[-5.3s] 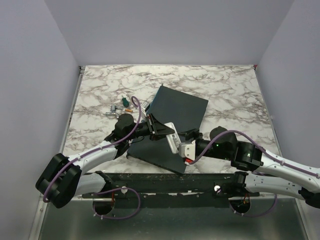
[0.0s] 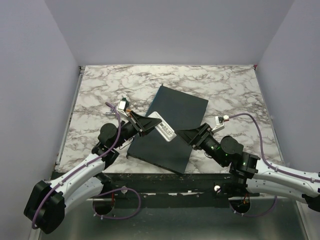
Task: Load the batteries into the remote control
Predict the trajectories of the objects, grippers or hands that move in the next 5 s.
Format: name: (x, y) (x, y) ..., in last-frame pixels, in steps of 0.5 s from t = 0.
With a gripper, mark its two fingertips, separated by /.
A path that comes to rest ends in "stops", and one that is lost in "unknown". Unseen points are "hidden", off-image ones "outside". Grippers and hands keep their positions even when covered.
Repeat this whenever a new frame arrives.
robot's right gripper: (176, 130)/(180, 133) (174, 129)/(177, 132) (171, 131)/(175, 133) (172, 131)/(175, 134) (172, 132)/(175, 134) (171, 130)/(175, 134) (170, 130)/(175, 133) (170, 129)/(175, 132) (172, 131)/(176, 134) (183, 126)/(192, 128) (214, 108)/(226, 113)

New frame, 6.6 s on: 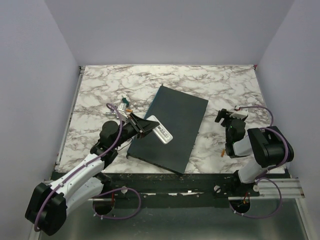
white remote control: (159, 130) (159, 130) (159, 129) (158, 127) (158, 126) (158, 124) (158, 123) (158, 123) stops
robot's left gripper: (158, 124)/(158, 122) (157, 125)/(158, 124) (157, 123)/(158, 122) (155, 121)/(156, 120) (155, 120)/(156, 119) (156, 117)/(156, 116) (156, 116)/(157, 115) (156, 117)/(157, 116) (156, 117)/(156, 116) stops
robot's right gripper: (220, 110)/(234, 113) (220, 110)/(234, 113) (225, 99)/(239, 105) (217, 104)/(228, 111) (188, 121)/(199, 126) (178, 124)/(187, 127) (179, 122)/(188, 126) stops

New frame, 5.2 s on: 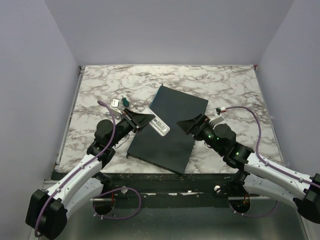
white remote control: (156, 122) (156, 120) (157, 119) (156, 119) (155, 119) (155, 118) (153, 118) stops
robot's left gripper: (153, 116)/(154, 115) (154, 115)/(154, 114) (154, 112)/(154, 112) (154, 112)/(154, 112) (153, 112)/(153, 112) (153, 112)/(153, 111) (152, 112)/(152, 111) stops
robot's right gripper: (178, 121)/(186, 126) (176, 121)/(183, 126) (176, 123)/(181, 126) (169, 126)/(175, 128) (167, 125)/(172, 127) (166, 124)/(170, 126) (165, 123)/(170, 125) (164, 122)/(169, 123) stops

